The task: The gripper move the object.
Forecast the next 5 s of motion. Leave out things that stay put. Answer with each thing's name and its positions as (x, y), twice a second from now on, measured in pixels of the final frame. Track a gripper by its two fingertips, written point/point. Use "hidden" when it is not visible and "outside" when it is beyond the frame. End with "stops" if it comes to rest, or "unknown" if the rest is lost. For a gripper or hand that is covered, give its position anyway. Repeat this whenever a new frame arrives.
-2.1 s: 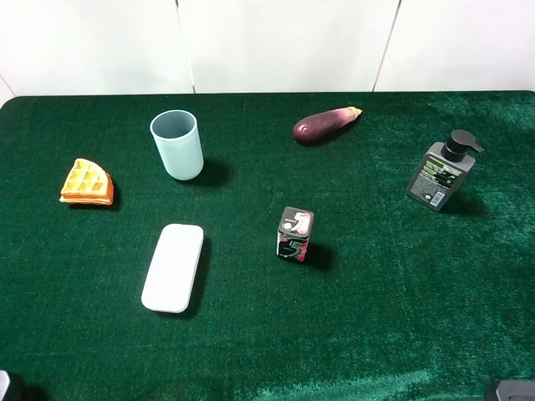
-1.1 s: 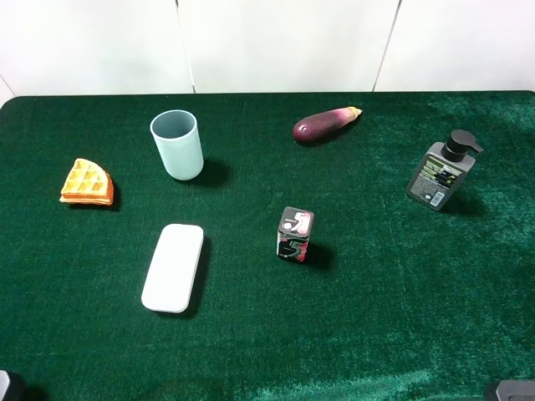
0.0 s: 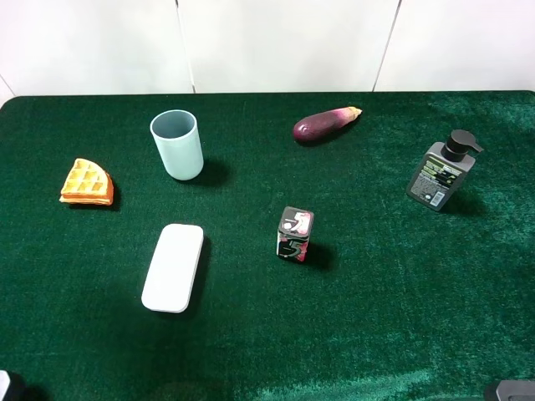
light blue cup: (177, 145) (177, 145) (177, 145) (177, 145) (177, 145) (177, 145) (178, 145) (180, 145) (188, 146) (184, 142) (187, 107)
black robot gripper: outside (53, 93)/(70, 102) (94, 89)/(142, 111) (145, 99)/(196, 127) (174, 121)/(220, 148) (183, 136)/(229, 161) (188, 146)/(227, 167) (195, 153)/(218, 165) (203, 161)/(207, 163) (199, 157)/(202, 160) (204, 123)/(207, 125)

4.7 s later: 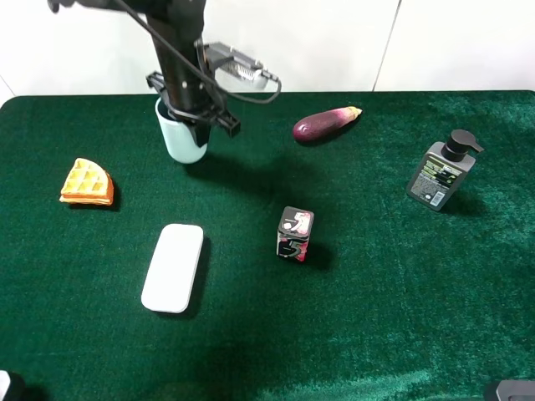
light blue cup: (181, 126) (191, 92) (233, 82) (279, 90) (329, 107) (361, 135) (376, 171) (376, 206) (368, 231) (362, 242) (361, 241)
black robot gripper: (197, 144)/(201, 146) (209, 106)/(213, 108) (251, 100)/(255, 102) (298, 110)/(303, 113) (349, 131)/(354, 134) (379, 161)/(385, 164) (391, 198)/(396, 202) (389, 236)/(394, 240) (377, 258)/(382, 262) (369, 267)/(374, 272) (355, 258)/(390, 285)

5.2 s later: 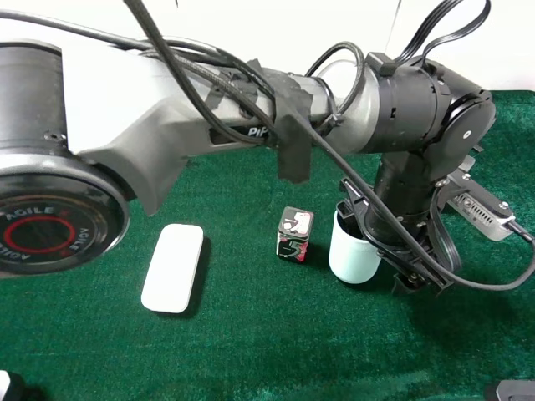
black robot gripper: (349, 253)/(398, 291) (367, 228)/(418, 277) (385, 197)/(443, 251) (403, 164)/(469, 222) (391, 97)/(466, 153) (306, 59)/(382, 111) (203, 63)/(264, 102) (97, 86)/(134, 108) (17, 104)/(35, 112) outside outside

